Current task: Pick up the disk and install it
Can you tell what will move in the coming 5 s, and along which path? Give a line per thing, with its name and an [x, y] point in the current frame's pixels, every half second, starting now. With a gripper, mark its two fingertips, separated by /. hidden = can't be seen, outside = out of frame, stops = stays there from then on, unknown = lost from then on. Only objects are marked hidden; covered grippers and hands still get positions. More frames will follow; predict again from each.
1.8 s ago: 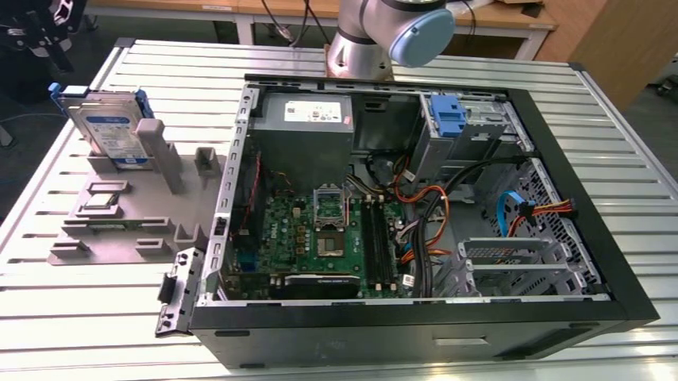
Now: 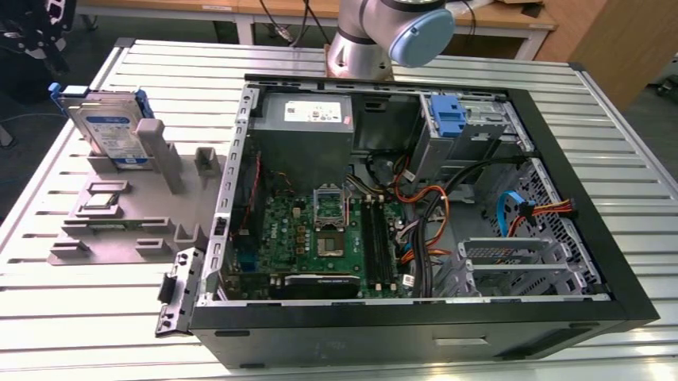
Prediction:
black robot gripper: [61, 72]/[67, 68] [60, 73]/[66, 69] [59, 75]/[65, 69] [58, 75]/[64, 70] [58, 76]/[64, 70] [57, 76]/[64, 70] [57, 77]/[64, 70] [57, 79]/[66, 71] [57, 85]/[70, 72] [58, 92]/[74, 72] [59, 100]/[78, 73]

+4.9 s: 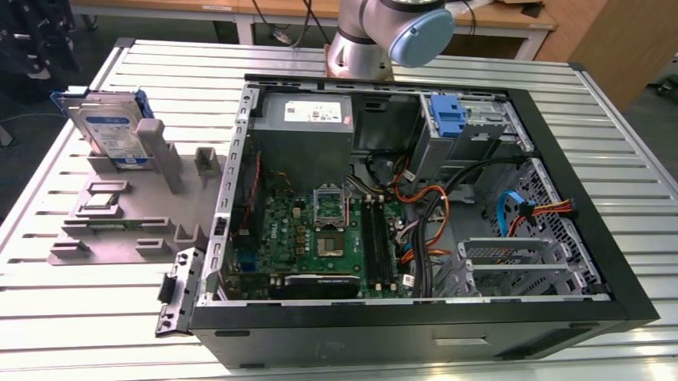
black robot gripper: [58, 99]/[77, 72] [60, 103]/[79, 75] [62, 106]/[81, 78] [63, 107]/[82, 79] [63, 107]/[82, 79] [63, 107]/[82, 79] [63, 107]/[82, 80] [66, 107]/[84, 82] stops

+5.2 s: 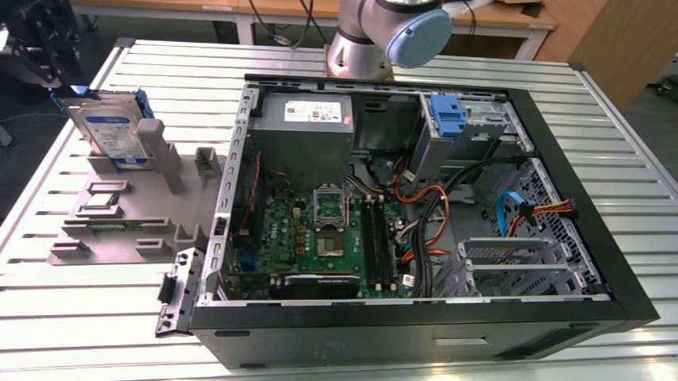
black robot gripper: [70, 107]/[84, 88] [72, 108]/[83, 91] [74, 108]/[83, 94] [76, 109]/[83, 97] [79, 113]/[85, 101] [80, 117]/[87, 105] stops

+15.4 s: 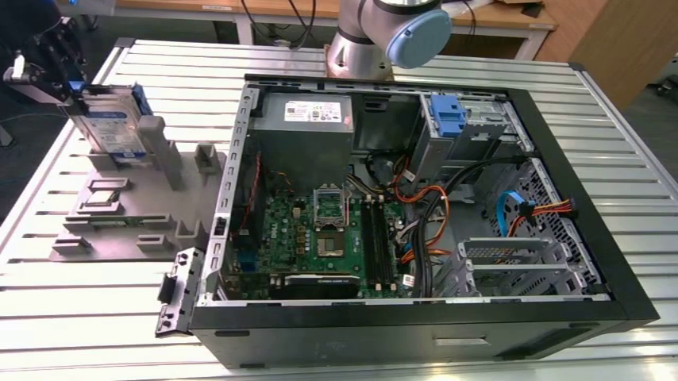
hard disk in blue caddy: [107, 121] [106, 118] [105, 116] [104, 115] [103, 112] [102, 110] [101, 108] [100, 106] [99, 103] stops
black robot gripper: [79, 113]/[85, 105] [78, 110]/[83, 102] [77, 108]/[82, 99] [75, 105]/[81, 97] [74, 102]/[79, 94] [72, 100]/[78, 91] [71, 98]/[76, 89] [69, 95]/[75, 87] [68, 93]/[73, 84] stops

